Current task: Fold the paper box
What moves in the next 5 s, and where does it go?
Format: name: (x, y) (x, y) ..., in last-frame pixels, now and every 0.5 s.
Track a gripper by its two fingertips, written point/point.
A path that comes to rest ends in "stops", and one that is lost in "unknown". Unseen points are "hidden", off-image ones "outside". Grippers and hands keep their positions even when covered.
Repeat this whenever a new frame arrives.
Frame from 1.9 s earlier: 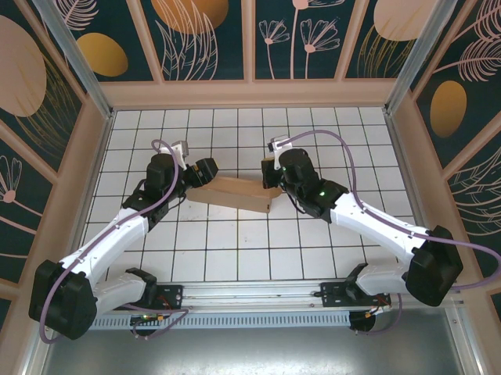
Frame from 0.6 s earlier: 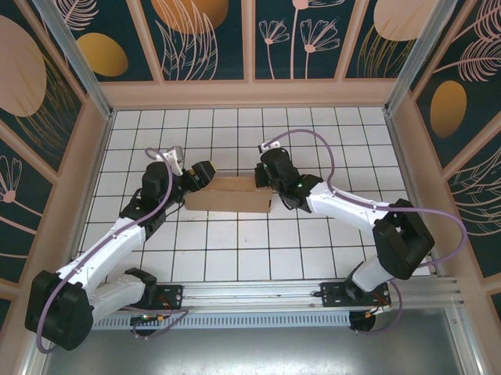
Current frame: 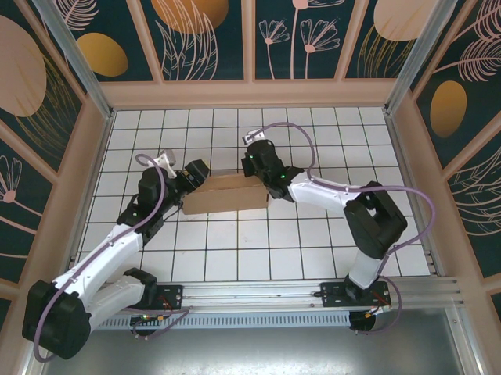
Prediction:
brown cardboard box: (226, 192) (226, 192) (226, 192) (225, 191) (225, 191) (225, 191) (223, 192) (224, 191) (228, 187) (244, 181) (245, 181)
robot's left gripper: (194, 173)/(206, 164) (193, 174)/(204, 164) (193, 173)/(203, 163) (192, 172)/(203, 162) (192, 171)/(203, 161) (194, 171)/(205, 161) (179, 176)/(194, 164) (161, 189)/(176, 175) (178, 191)/(187, 178) (198, 183)/(207, 170) (185, 175)/(198, 162)
robot's right gripper: (251, 153)/(251, 153) (254, 153)/(262, 151) (262, 165)/(275, 165) (258, 174)/(266, 175) (261, 168)/(271, 169) (241, 178)/(247, 176) (240, 178)/(246, 176) (240, 178)/(246, 176) (243, 174)/(249, 172) (262, 167)/(269, 166) (264, 166)/(272, 165)

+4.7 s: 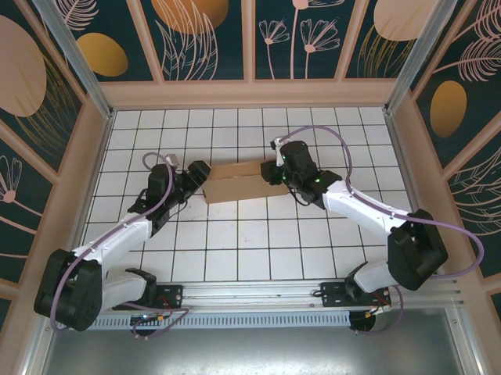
robot's left gripper: (196, 179)/(207, 166) (175, 179)/(191, 167) (191, 173)/(207, 165) (199, 172)/(212, 163) (190, 171)/(204, 160) (175, 141)/(193, 135) (164, 142)/(184, 147) (177, 161)/(189, 174) (185, 169)/(192, 180) (185, 162)/(191, 170) (189, 166)/(190, 166)
robot's right gripper: (265, 167)/(272, 165) (264, 166)/(272, 165) (264, 166)/(272, 165) (263, 166)/(271, 165) (257, 166)/(265, 165) (253, 150)/(268, 148) (264, 153)/(277, 139) (268, 163)/(272, 145) (268, 164)/(272, 147) (269, 163)/(272, 149) (277, 147)/(279, 142)

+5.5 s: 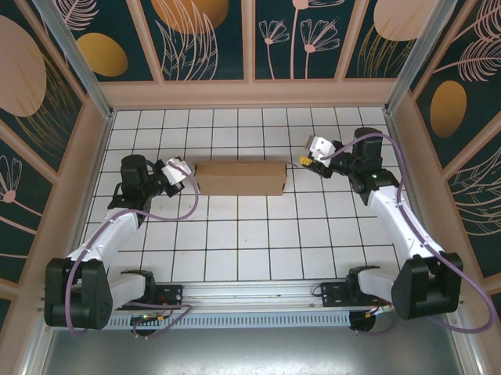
brown cardboard box: (241, 177) (240, 177) (240, 177) (239, 174) (239, 170) (238, 168) (237, 171) (236, 174) stops
robot's right gripper: (300, 157)/(304, 146) (292, 170)/(295, 159) (290, 167)/(292, 162) (290, 163)/(290, 163) (285, 158)/(285, 158) (286, 150)/(286, 149) (284, 150)/(284, 150) (282, 154)/(282, 154) stops

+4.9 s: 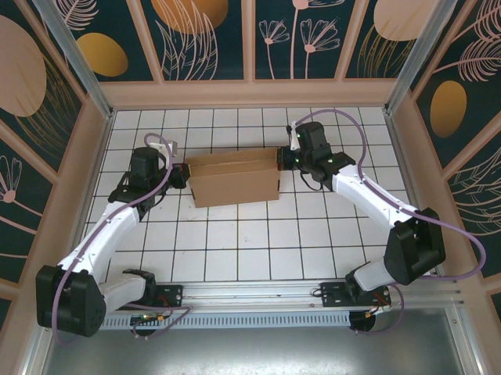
brown cardboard box: (234, 177) (234, 177) (234, 176) (234, 178) (234, 180) (233, 182) (233, 183) (232, 183) (231, 186) (231, 188) (231, 191)
robot's left gripper: (187, 168)/(187, 168) (186, 167)/(186, 167) (186, 167)/(186, 167) (186, 167)/(187, 167) (186, 168)/(186, 168) (185, 170)/(185, 170) (185, 171)/(185, 171) (184, 171)/(184, 171) (184, 173)/(184, 173) (184, 180)/(184, 179) (183, 179)/(183, 179)
robot's right gripper: (279, 155)/(279, 155) (279, 155)/(279, 155) (278, 153)/(278, 153) (279, 155)/(279, 155) (279, 158)/(279, 158) (279, 162)/(279, 162) (280, 164)/(280, 164) (278, 165)/(278, 165) (278, 170)/(279, 170) (278, 171)/(278, 171) (275, 176)/(282, 174)

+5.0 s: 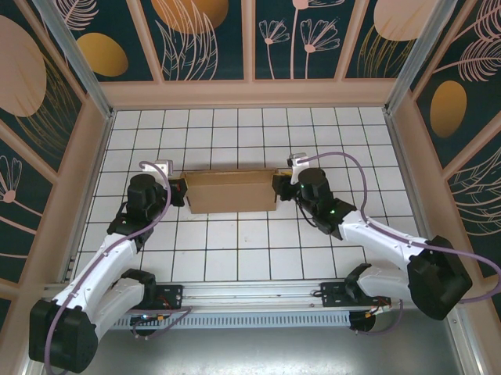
robot's left gripper: (183, 179)/(183, 179) (184, 179)/(184, 179) (183, 180)/(184, 180) (179, 183)/(189, 183) (181, 187)/(192, 188) (180, 183)/(192, 184) (175, 168)/(186, 165) (180, 180)/(186, 178) stops
robot's right gripper: (275, 175)/(282, 174) (275, 166)/(282, 162) (255, 155)/(256, 155) (253, 166)/(254, 166) (254, 166)/(255, 165) (255, 165)/(256, 164) (255, 164)/(257, 164) (254, 167)/(257, 166) (256, 156)/(263, 155) (274, 154)/(280, 154) (273, 169)/(279, 169)

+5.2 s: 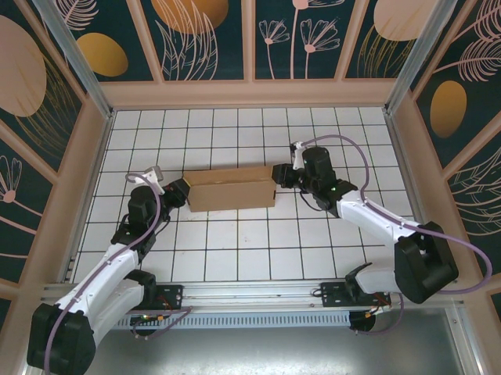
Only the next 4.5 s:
brown cardboard box: (230, 188) (230, 188) (231, 187) (233, 182) (238, 166) (241, 154) (246, 172) (248, 180) (248, 170) (250, 165)
robot's left gripper: (180, 183)/(185, 180) (180, 183)/(186, 180) (181, 182)/(187, 179) (184, 179)/(188, 177) (192, 162)/(195, 160) (198, 160)/(202, 159) (202, 179)/(213, 178) (199, 181)/(212, 179) (205, 178)/(214, 176) (205, 173)/(218, 169)
robot's right gripper: (274, 170)/(279, 170) (274, 171)/(279, 171) (273, 175)/(278, 175) (274, 173)/(278, 173) (277, 141)/(281, 142) (284, 155)/(287, 155) (285, 175)/(294, 174) (283, 170)/(292, 171) (280, 167)/(285, 168) (280, 159)/(287, 161)

